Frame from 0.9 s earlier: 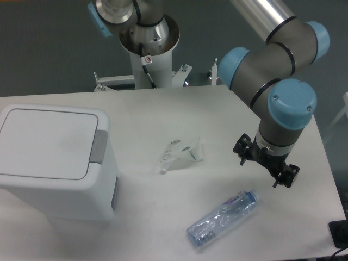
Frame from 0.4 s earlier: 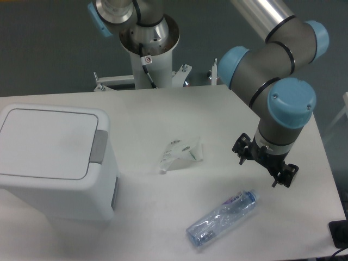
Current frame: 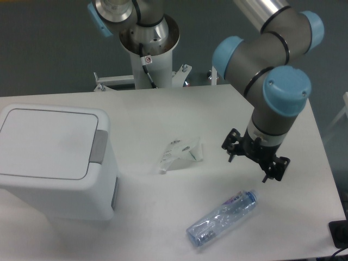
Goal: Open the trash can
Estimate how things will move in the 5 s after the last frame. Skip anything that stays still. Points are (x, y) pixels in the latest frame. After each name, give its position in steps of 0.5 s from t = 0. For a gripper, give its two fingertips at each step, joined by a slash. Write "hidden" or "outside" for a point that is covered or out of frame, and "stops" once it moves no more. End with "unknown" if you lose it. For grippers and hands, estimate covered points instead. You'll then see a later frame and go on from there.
white trash can lid: (47, 144) (47, 144) (47, 144) (47, 144) (47, 144) (47, 144) (47, 144) (47, 143) (41, 138) (7, 121) (7, 127)
gripper: (267, 178)/(236, 159) (239, 184)/(203, 173) (208, 184)/(171, 173) (166, 179)/(128, 168) (157, 149)/(118, 139) (140, 160)/(101, 148) (140, 162)/(101, 150) (139, 161)/(101, 150) (139, 162)/(101, 151) (139, 162)/(101, 150) (157, 166)/(117, 155)

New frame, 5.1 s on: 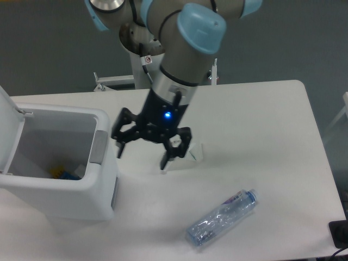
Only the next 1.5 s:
gripper: (162, 167)/(122, 157) (223, 184)/(188, 175) (254, 193)/(220, 180) (280, 198)/(248, 181)

